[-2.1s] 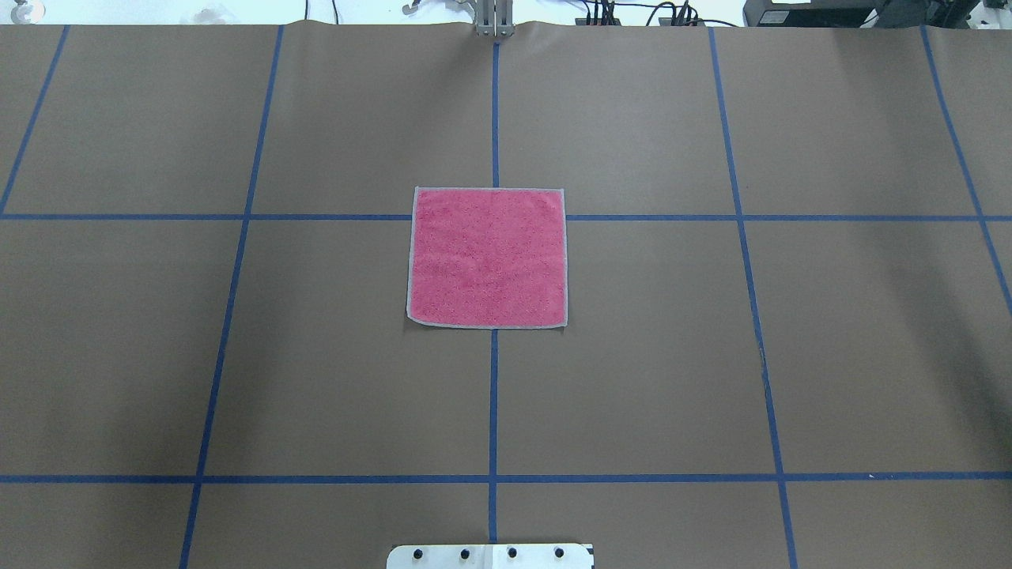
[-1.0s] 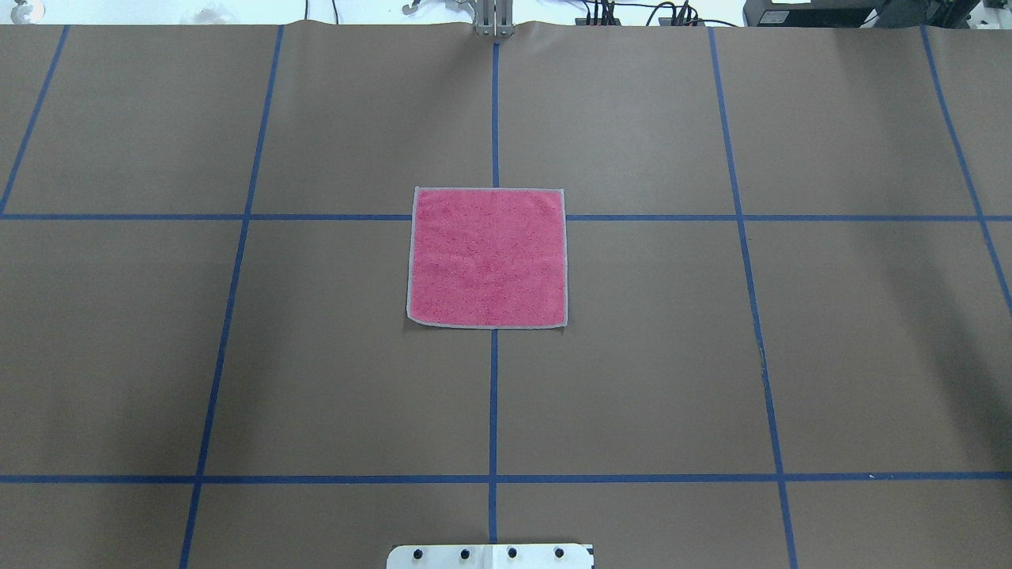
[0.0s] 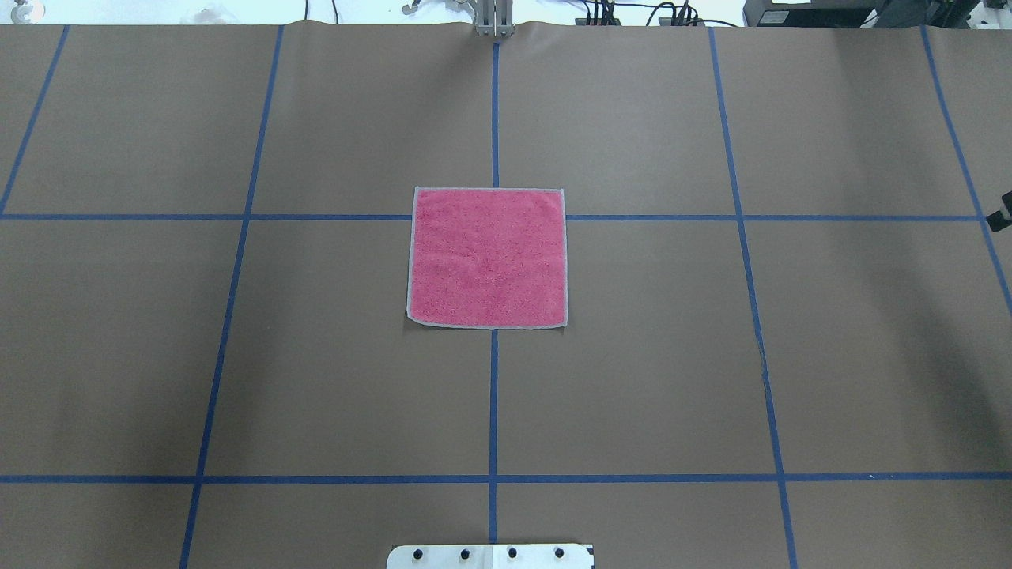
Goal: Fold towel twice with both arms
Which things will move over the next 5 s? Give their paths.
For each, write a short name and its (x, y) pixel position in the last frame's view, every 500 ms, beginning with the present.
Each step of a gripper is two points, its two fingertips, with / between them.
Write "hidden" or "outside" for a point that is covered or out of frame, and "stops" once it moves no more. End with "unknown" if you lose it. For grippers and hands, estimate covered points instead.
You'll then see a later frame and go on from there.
robot's right gripper: (993, 226)/outside (837, 230)/(891, 241) (671, 258)/(725, 285) (578, 301)/(627, 338) (544, 310)/(587, 352) (544, 313)/(580, 350) (546, 311)/(575, 342) (553, 314)/(572, 334) (554, 314)/(570, 331) (559, 320)/(561, 322) (562, 318)/(562, 318)

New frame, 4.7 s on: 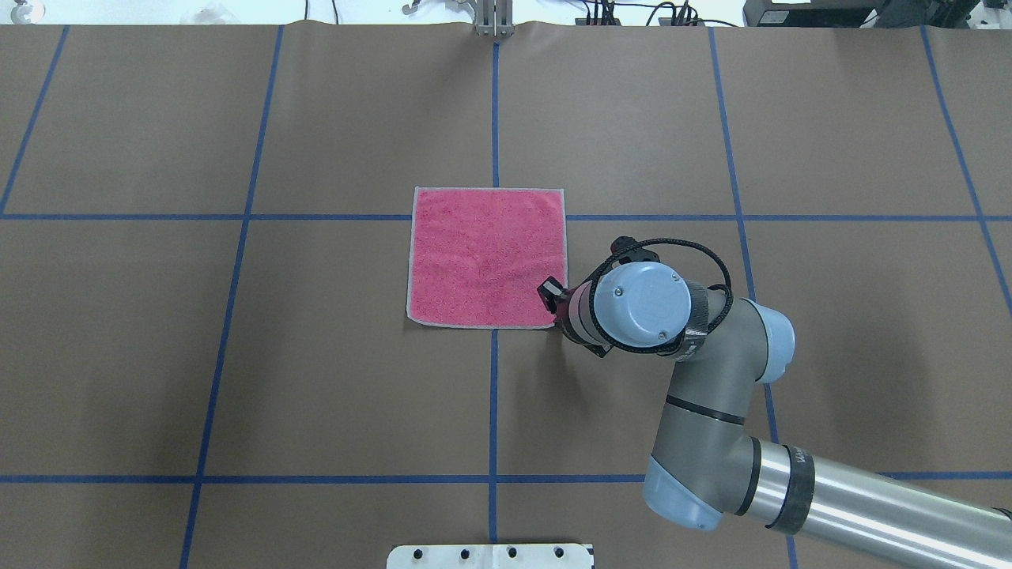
robot's left gripper: outside outside/(29, 218) (156, 240)/(213, 217) (303, 300)/(356, 268) (375, 318)/(423, 284) (397, 334)/(438, 307) (406, 336)/(440, 314) (409, 337)/(440, 317) (420, 338)/(450, 319) (422, 337)/(445, 323) (425, 336)/(441, 326)
robot's right gripper: (560, 321)/(560, 321) (565, 315)/(565, 315) (569, 319)/(569, 319) (572, 322)/(572, 322) (579, 323)/(579, 323) stops

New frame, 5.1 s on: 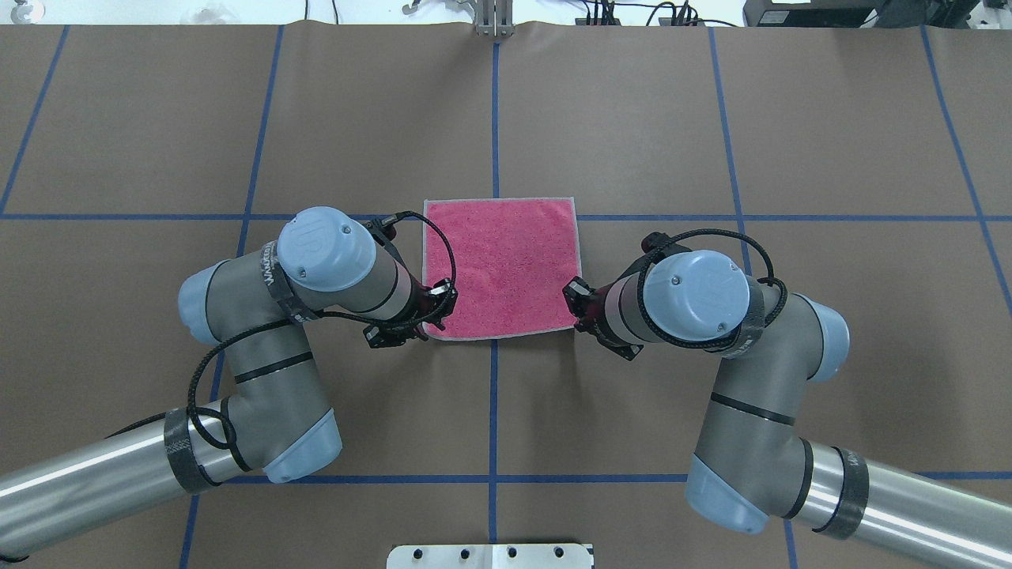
pink and grey towel: (501, 267) (501, 267) (501, 267) (503, 269) (506, 271) (506, 258) (505, 249) stops
robot's left gripper: (425, 335)/(440, 326) (427, 334)/(438, 327) (429, 332)/(434, 330) (435, 329)/(435, 329) (436, 322)/(436, 322) (423, 280)/(423, 280) (424, 247)/(424, 247) (423, 241)/(423, 241) (420, 236)/(420, 236) (423, 225)/(423, 225) (421, 225)/(421, 225)
robot's right gripper: (581, 324)/(581, 324) (582, 325)/(582, 325) (582, 325)/(582, 325) (582, 324)/(582, 324) (586, 321)/(586, 321) (594, 277)/(594, 277) (587, 244)/(587, 244) (578, 227)/(578, 227) (573, 222)/(573, 222) stops

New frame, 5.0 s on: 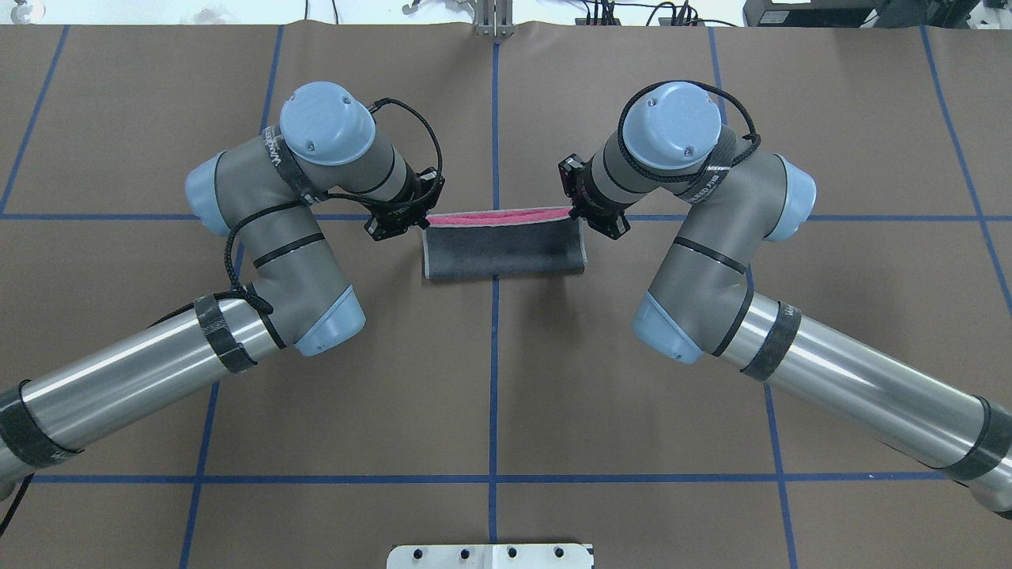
robot's left gripper: (421, 225)/(421, 225) (421, 225)/(421, 225) (423, 224)/(423, 224) (424, 223)/(425, 222) (411, 225)/(439, 200) (406, 219)/(449, 180) stops
robot's right gripper: (576, 214)/(576, 214) (573, 213)/(573, 213) (573, 213)/(573, 213) (564, 202)/(575, 215) (555, 182)/(588, 226) (563, 196)/(597, 241) (571, 228)/(601, 269) (573, 246)/(599, 283) (575, 251)/(596, 281) (582, 265)/(583, 266) (576, 265)/(576, 265)

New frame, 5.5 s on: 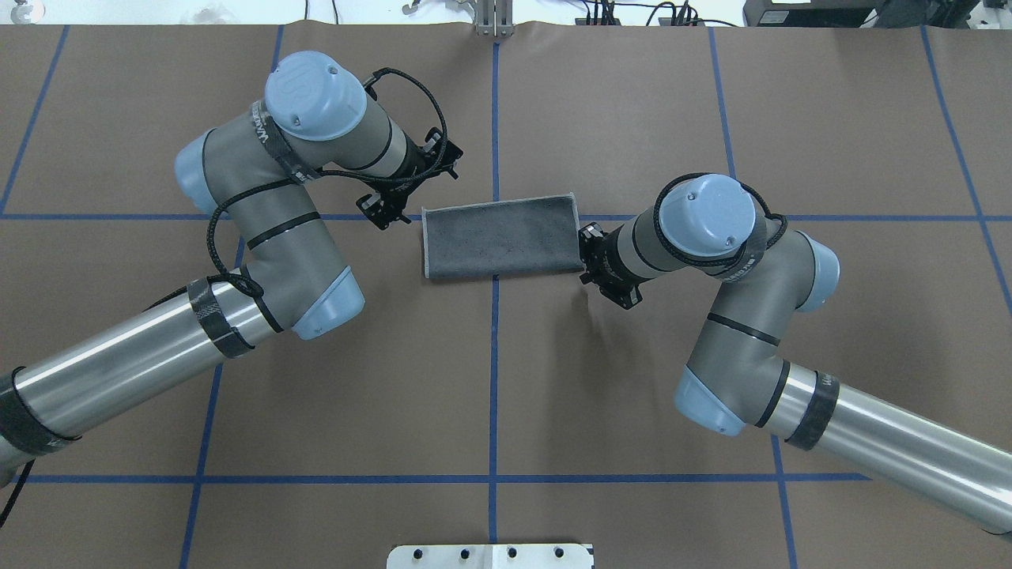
pink and grey towel: (503, 239) (503, 239) (503, 239) (503, 239) (503, 239) (503, 239) (506, 243) (504, 261) (500, 282) (492, 306) (486, 323)
robot's left gripper: (407, 218)/(450, 178) (407, 218)/(450, 178) (407, 218)/(450, 178) (407, 218)/(450, 178) (408, 218)/(451, 178) (408, 219)/(451, 178) (409, 218)/(452, 177) (395, 231)/(439, 188) (389, 235)/(434, 192) stops
robot's right gripper: (586, 278)/(587, 278) (580, 256)/(591, 277) (580, 257)/(590, 275) (579, 259)/(587, 275) (577, 262)/(578, 265) (579, 262)/(579, 262) (580, 271)/(580, 271) (565, 309)/(565, 310) (533, 352)/(534, 353) (501, 380)/(501, 381) (481, 397)/(481, 397)

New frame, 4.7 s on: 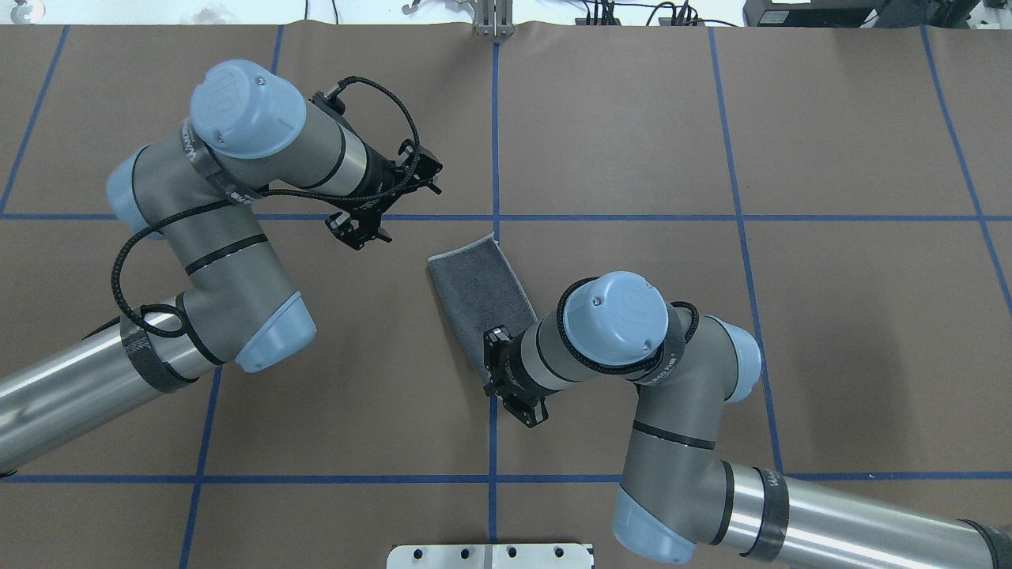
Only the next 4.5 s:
robot's left gripper: (388, 235)/(434, 192) (387, 236)/(433, 192) (386, 236)/(432, 193) (384, 238)/(430, 194) (377, 246)/(423, 202) (403, 311)/(447, 264) (412, 385)/(454, 339) (418, 418)/(456, 374) (429, 434)/(462, 394) (443, 433)/(471, 401)
robot's right gripper: (491, 389)/(491, 390) (476, 400)/(477, 401) (466, 405)/(467, 405) (459, 402)/(461, 405) (467, 358)/(486, 398) (534, 270)/(568, 326) (564, 244)/(603, 295) (569, 244)/(607, 294) (573, 245)/(611, 294) (578, 245)/(615, 294)

